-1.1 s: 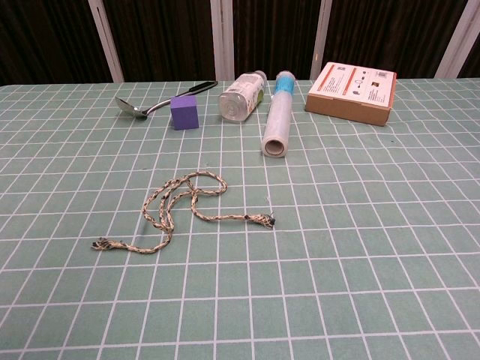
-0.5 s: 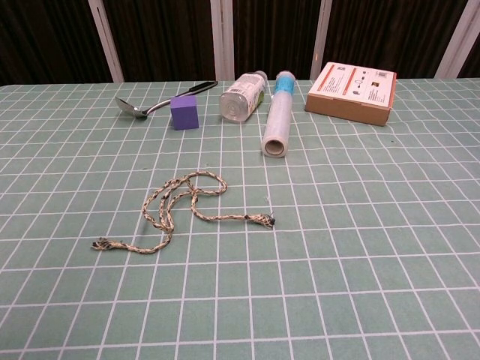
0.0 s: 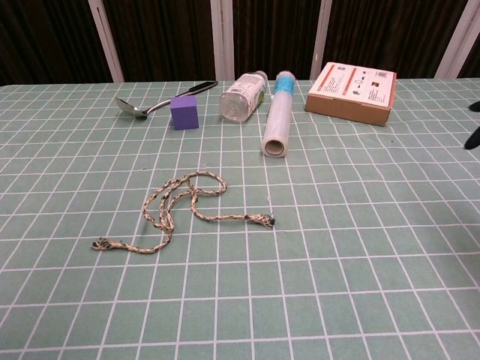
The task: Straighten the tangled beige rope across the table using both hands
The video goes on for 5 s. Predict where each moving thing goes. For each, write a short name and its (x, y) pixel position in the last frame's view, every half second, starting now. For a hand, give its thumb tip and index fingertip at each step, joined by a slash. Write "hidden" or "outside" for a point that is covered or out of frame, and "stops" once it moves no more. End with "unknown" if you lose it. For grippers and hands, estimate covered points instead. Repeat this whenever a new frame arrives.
beige braided rope: (182, 211) (182, 211) (182, 211) (182, 211) (182, 211) (182, 211) (184, 211) (192, 210) (201, 208) (206, 208) (208, 207)
left robot hand: outside outside outside outside outside outside outside outside outside (69, 221)/(81, 199) (113, 244)/(119, 230)
right robot hand: (478, 182)/(466, 148) (351, 209)/(338, 182) (287, 236)/(281, 214) (271, 226)/(268, 205) (263, 229)/(263, 212) (257, 227)/(257, 215) (263, 223)/(268, 216) (287, 208)/(292, 202) (312, 197)/(318, 191) (322, 190)/(328, 185) (326, 187)/(332, 182)

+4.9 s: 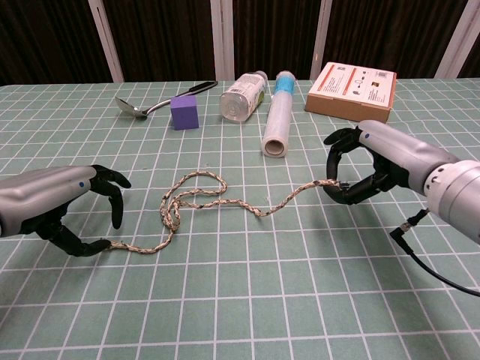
beige braided rope: (208, 207) (210, 206) (213, 205) (217, 198) (228, 184) (238, 185) (240, 180) (240, 171) (240, 181) (240, 207) (240, 222)
left robot hand: (109, 242)/(116, 227) (127, 254)/(131, 242) (128, 248)/(129, 242) (101, 219)/(101, 215) (44, 164)/(44, 158) outside outside outside outside outside outside
right robot hand: (325, 187)/(331, 182) (329, 186)/(335, 180) (333, 182)/(339, 177) (357, 172)/(363, 166) (423, 152)/(430, 146) (458, 148)/(467, 142) outside outside outside outside outside

